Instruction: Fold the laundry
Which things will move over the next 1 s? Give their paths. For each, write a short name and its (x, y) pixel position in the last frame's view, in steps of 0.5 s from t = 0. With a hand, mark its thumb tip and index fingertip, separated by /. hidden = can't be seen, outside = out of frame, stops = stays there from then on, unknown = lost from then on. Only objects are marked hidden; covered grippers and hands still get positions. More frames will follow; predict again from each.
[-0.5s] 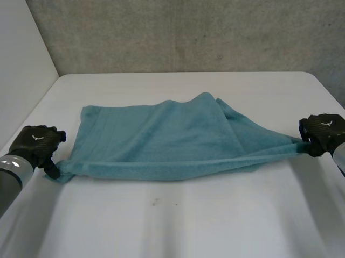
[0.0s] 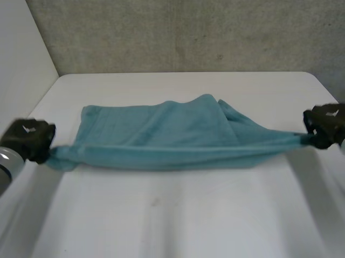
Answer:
teal towel: (172, 138) (157, 147) (159, 82)
left hand: (44, 161)/(47, 152) (16, 125)/(21, 115) (25, 36)/(28, 26)
right hand: (316, 146)/(312, 135) (344, 132)/(333, 123) (326, 25)/(322, 16)

